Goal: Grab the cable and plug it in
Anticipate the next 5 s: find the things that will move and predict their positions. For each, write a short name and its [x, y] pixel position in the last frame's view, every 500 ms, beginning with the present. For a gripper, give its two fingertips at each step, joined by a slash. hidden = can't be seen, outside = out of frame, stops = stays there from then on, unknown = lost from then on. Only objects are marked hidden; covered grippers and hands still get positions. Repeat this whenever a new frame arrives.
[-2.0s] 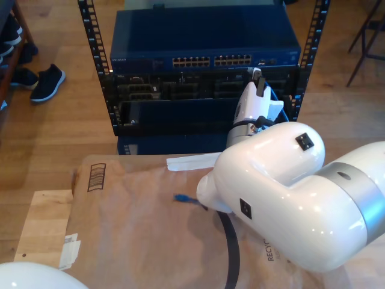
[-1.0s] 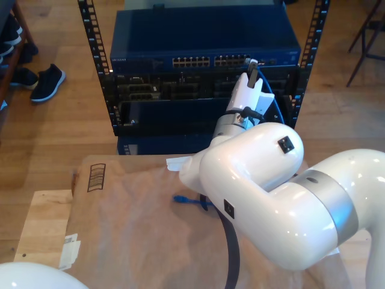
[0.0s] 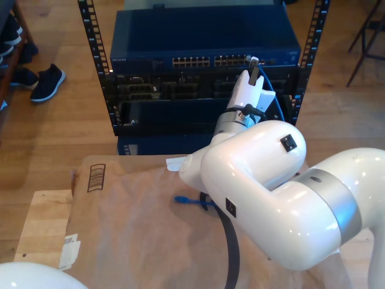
robot's right gripper: [254, 63]/[252, 67] [252, 62]/[251, 65] [248, 63]/[247, 66] [253, 71]/[251, 74] [251, 67]/[250, 70] [251, 68]/[250, 71] [248, 67]/[246, 70] [251, 66]/[250, 69] stops

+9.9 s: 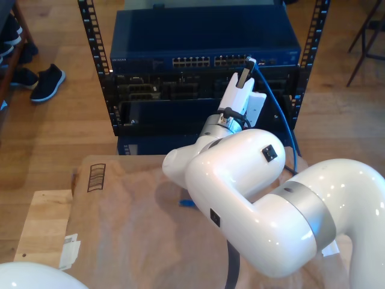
robot's right gripper: [251, 65]/[250, 68] [251, 64]/[250, 68] [250, 64]/[250, 67] [249, 62]/[248, 65] [245, 63]/[244, 66] [243, 64]/[242, 66] [241, 70]/[239, 75] [251, 75]/[250, 80] [255, 74]/[254, 77] [256, 75]/[256, 78] [259, 73]/[258, 76]

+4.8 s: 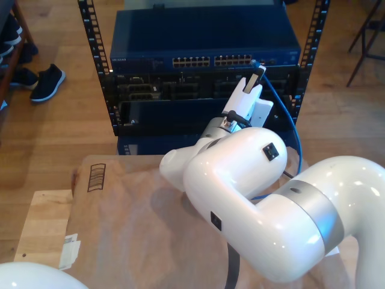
robot's right gripper: [261, 72]/[260, 75] [256, 71]/[255, 73] [256, 70]/[255, 73] [254, 69]/[253, 72] [256, 67]/[255, 70] [254, 64]/[253, 67] [245, 66]/[244, 69] [251, 71]/[250, 74] [254, 67]/[253, 70] [253, 67]/[252, 70] [251, 69]/[250, 72]

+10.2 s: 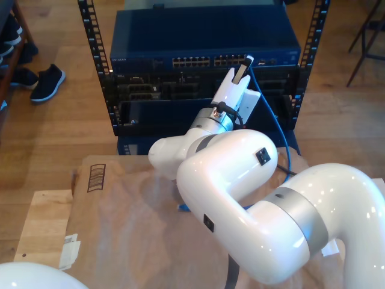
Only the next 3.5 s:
robot's right gripper: [248, 60]/[247, 63] [253, 62]/[251, 64] [262, 83]/[261, 98] [301, 110]/[314, 136] outside outside outside outside

